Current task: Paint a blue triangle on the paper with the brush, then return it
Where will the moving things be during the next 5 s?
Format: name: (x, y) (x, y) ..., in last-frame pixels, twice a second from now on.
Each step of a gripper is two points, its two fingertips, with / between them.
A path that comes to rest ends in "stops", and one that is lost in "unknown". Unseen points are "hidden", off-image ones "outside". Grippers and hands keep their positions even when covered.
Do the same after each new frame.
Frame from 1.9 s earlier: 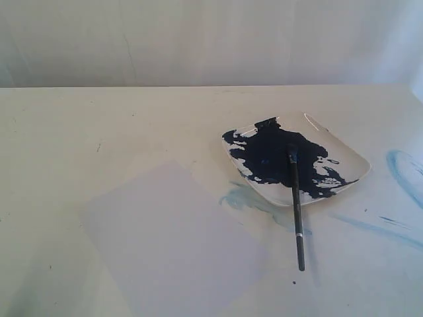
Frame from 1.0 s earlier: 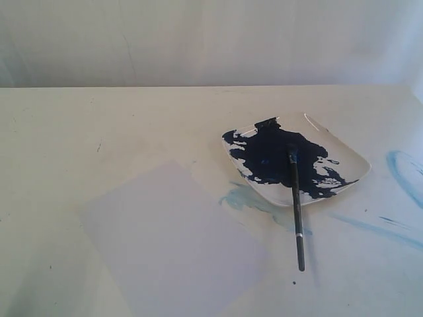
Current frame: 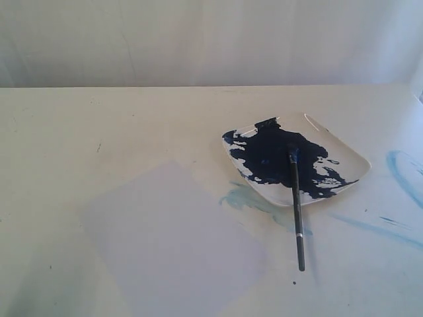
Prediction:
black paintbrush: (297, 207) (297, 207) (297, 207) (297, 207) (297, 207) (297, 207) (297, 207) (297, 205) (295, 198) (284, 174) (282, 119)
robot's right gripper: outside (332, 176)/(332, 176) (316, 193)/(309, 188) (312, 209)/(292, 198) (311, 205)/(291, 196) (309, 213)/(289, 203) (307, 218)/(287, 209) (300, 214)/(292, 210) (296, 207)/(288, 204) (285, 184)/(278, 180) (246, 130)/(244, 122)

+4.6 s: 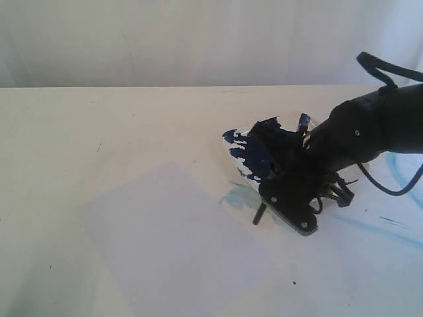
black paintbrush: (281, 168) (283, 107) (285, 46) (294, 56) (302, 64) (303, 65) (303, 66) (305, 56) (304, 63) (307, 65) (312, 64)
robot's right gripper: (277, 176)/(271, 170) (239, 112)/(238, 103) (276, 49)/(280, 43) (298, 30)/(304, 27) (297, 62)/(303, 60) (297, 70)/(302, 68) (298, 47)/(304, 45) (299, 47)/(304, 45) (301, 43)/(307, 41) (300, 44)/(306, 42) (317, 42)/(324, 40)

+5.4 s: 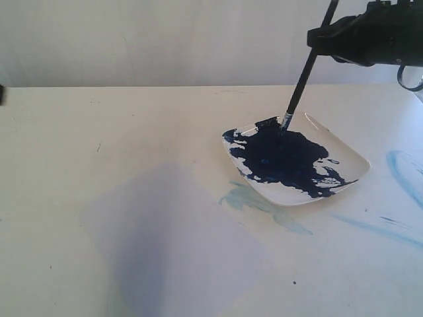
black paintbrush: (309, 64) (283, 63) (200, 87) (158, 96) (150, 102) (147, 109) (143, 117) (143, 120) (143, 123) (144, 125) (146, 124)
robot's left gripper: (10, 30)/(13, 30) (110, 136)/(112, 136) (119, 166)/(121, 166) (117, 175)/(119, 175) stops
robot's right gripper: (309, 39)/(315, 38) (288, 39)/(293, 38) (184, 76)/(189, 72) (143, 99)/(147, 93) (140, 110)/(144, 104) (134, 102)/(139, 97) (130, 108)/(134, 103) (133, 115)/(137, 109) (131, 119)/(135, 114) (128, 122)/(132, 117) (133, 122)/(136, 117)

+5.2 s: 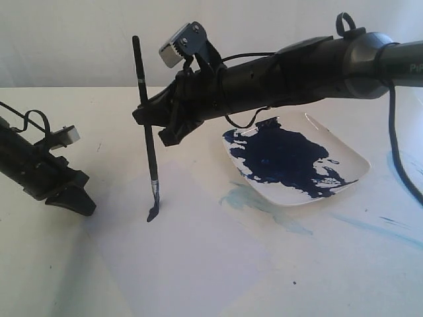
black paintbrush: (147, 124) (146, 124) (146, 124) (144, 124) (142, 125) (144, 122) (142, 128) (140, 135) (138, 141) (132, 152) (128, 135)
robot's right gripper: (136, 117)/(139, 112) (129, 121)/(132, 117) (135, 119)/(138, 114) (131, 119)/(135, 114) (130, 120)/(133, 115) (132, 119)/(136, 114) (130, 123)/(134, 118) (128, 128)/(132, 123) (126, 134)/(129, 129) (118, 145)/(121, 140) (110, 142)/(114, 137)

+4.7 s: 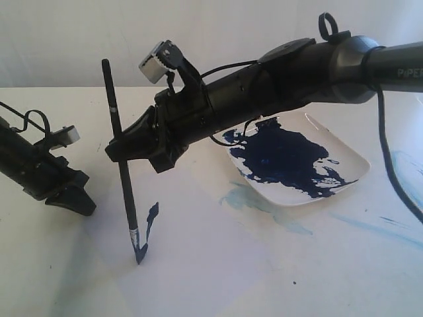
black paintbrush: (122, 162) (132, 117) (145, 108) (147, 117) (149, 126) (152, 129) (155, 131) (157, 132) (158, 132) (158, 132) (161, 131)
robot's right gripper: (108, 154)/(111, 149) (118, 113)/(123, 108) (133, 99)/(139, 95) (133, 109)/(139, 106) (138, 118)/(143, 114) (141, 122)/(146, 118) (144, 125)/(150, 122) (146, 127)/(152, 123) (148, 127)/(154, 123) (149, 126)/(154, 122) (151, 122)/(156, 118)

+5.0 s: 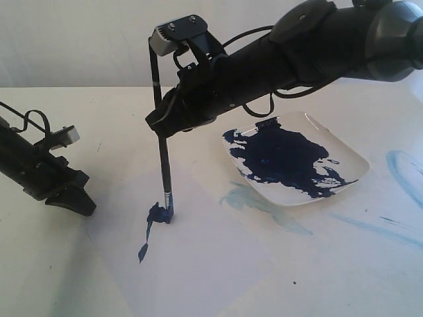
black paintbrush: (161, 131) (168, 141) (176, 145) (180, 143) (159, 131) (147, 127) (145, 139) (141, 153) (137, 165) (133, 155) (143, 126)
robot's right gripper: (151, 122)/(156, 118) (157, 137)/(162, 132) (165, 139)/(170, 134) (168, 135)/(173, 130) (134, 106)/(140, 102) (136, 114)/(142, 110) (133, 130)/(138, 126) (129, 143)/(133, 139) (123, 154)/(128, 150) (119, 158)/(124, 154) (130, 90)/(138, 88)

